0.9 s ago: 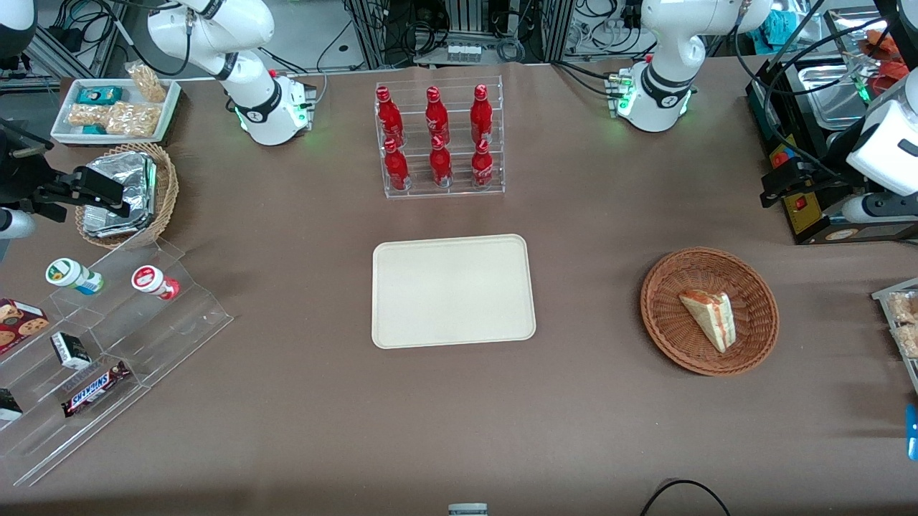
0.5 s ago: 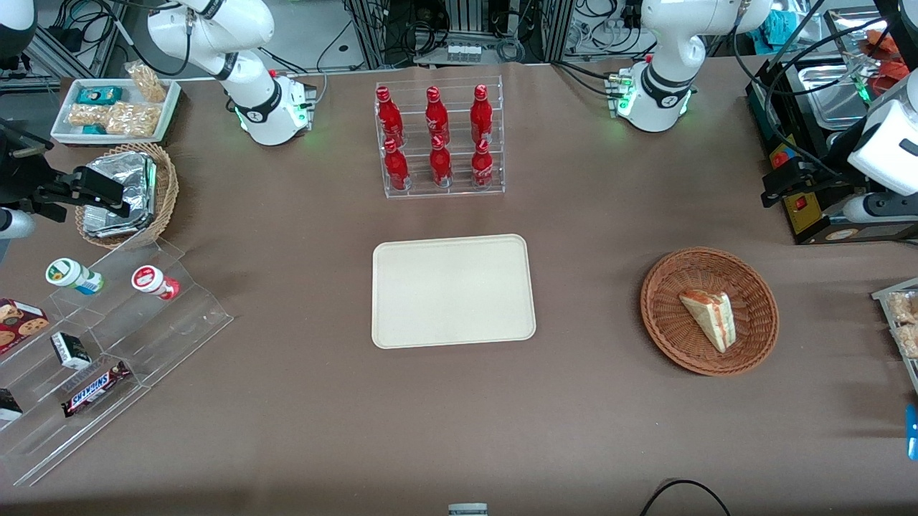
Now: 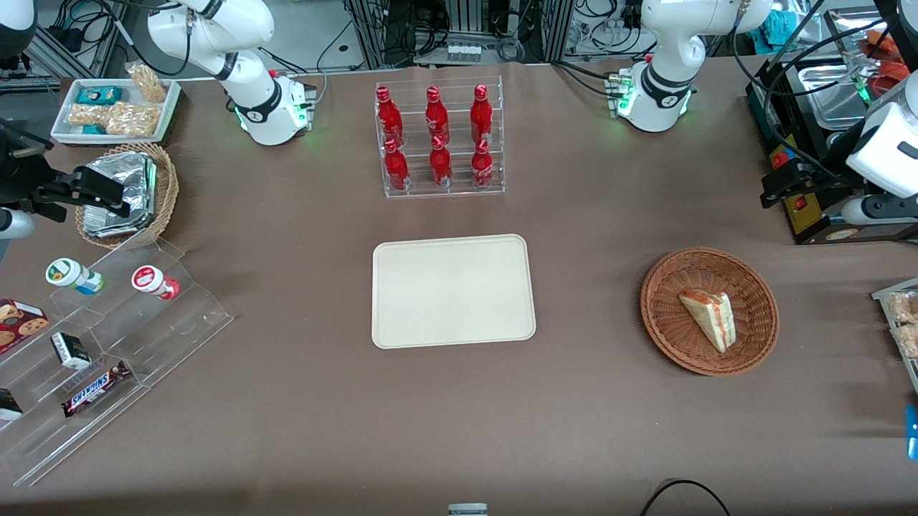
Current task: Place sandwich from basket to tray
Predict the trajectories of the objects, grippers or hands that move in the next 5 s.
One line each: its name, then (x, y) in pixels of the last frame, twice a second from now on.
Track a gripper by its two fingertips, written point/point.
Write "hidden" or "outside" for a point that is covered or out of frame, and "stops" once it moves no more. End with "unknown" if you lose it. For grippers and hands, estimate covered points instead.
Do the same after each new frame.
triangular sandwich: (710, 318) (710, 318) (710, 318) (710, 318) (701, 315) (681, 309) (655, 301) (535, 291) (466, 287) (448, 290) (448, 290)
gripper: (765, 203)/(824, 200) (752, 214)/(808, 211) (715, 263)/(760, 259) (712, 291)/(749, 281) (697, 312)/(724, 297) (701, 315)/(709, 311) (655, 287)/(661, 286) (526, 272)/(533, 271) (457, 268)/(464, 267) (440, 271)/(448, 271) (428, 269)/(458, 267)

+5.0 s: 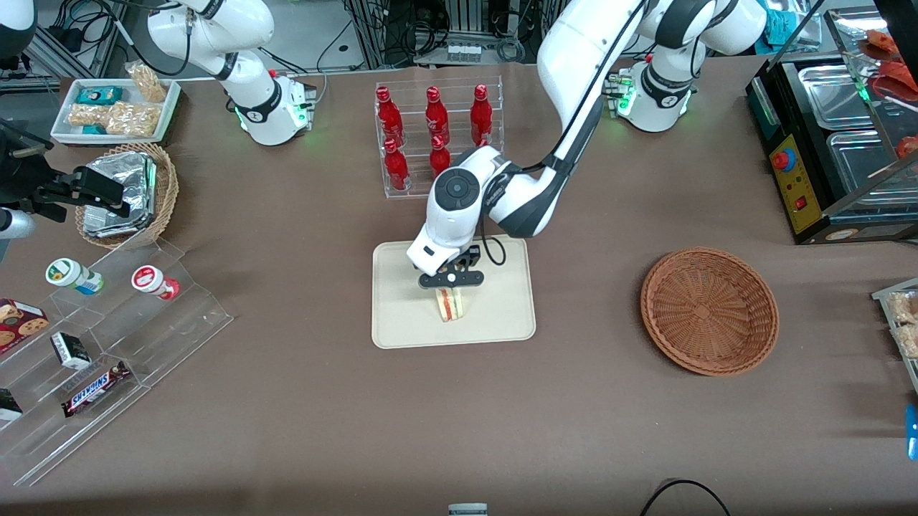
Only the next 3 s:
gripper: (429, 271)/(456, 269) (467, 248)/(510, 242) (560, 265)/(605, 260) (656, 241)/(704, 240) (714, 215)/(768, 216) (742, 210)/(800, 210) (786, 211)/(845, 207)

